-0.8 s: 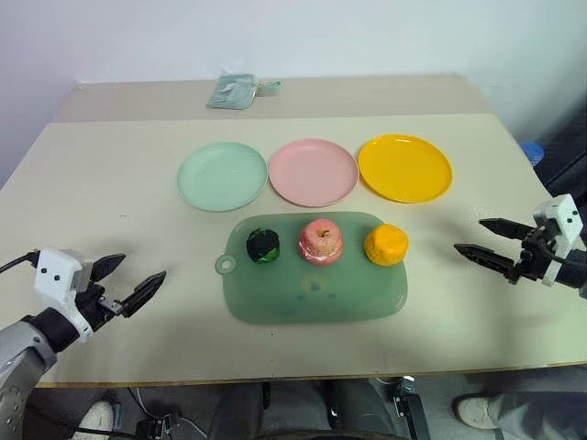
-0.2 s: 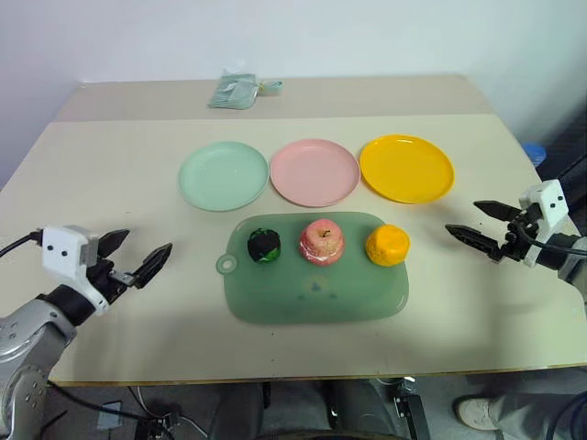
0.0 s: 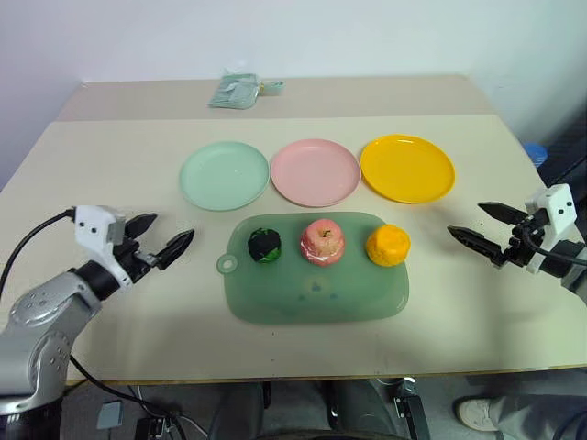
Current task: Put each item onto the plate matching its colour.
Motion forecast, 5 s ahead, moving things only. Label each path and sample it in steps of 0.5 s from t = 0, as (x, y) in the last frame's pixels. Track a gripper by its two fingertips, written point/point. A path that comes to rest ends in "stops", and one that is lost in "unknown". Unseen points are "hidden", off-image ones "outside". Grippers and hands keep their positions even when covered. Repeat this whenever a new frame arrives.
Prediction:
dark mangosteen with green leaves: (263, 246) (263, 246) (270, 226) (282, 213) (287, 208) (254, 167) (215, 156) (199, 173) (200, 174) (204, 173) (206, 172)
pink apple: (321, 242) (321, 242) (321, 242) (321, 242) (321, 242) (321, 242) (318, 242) (314, 227) (312, 186) (324, 168) (327, 168)
pink plate: (314, 172) (314, 172) (314, 172) (314, 172) (314, 172) (311, 165) (306, 160) (303, 159) (303, 159) (308, 160) (310, 160)
left gripper: (157, 214)/(194, 230) (253, 217)/(267, 254) (258, 218)/(269, 245) (254, 174)/(274, 197) (273, 178)/(290, 202) (252, 156)/(266, 174) (214, 145)/(233, 152) (208, 186)/(232, 196) (233, 247)/(257, 278) (238, 243)/(264, 275) (248, 236)/(274, 270)
right gripper: (478, 204)/(448, 227) (418, 240)/(395, 277) (396, 240)/(371, 275) (389, 230)/(364, 264) (388, 227)/(362, 259) (388, 223)/(361, 256) (363, 210)/(337, 245) (332, 192)/(307, 224) (318, 167)/(294, 187) (358, 147)/(331, 174) (386, 206)/(363, 236)

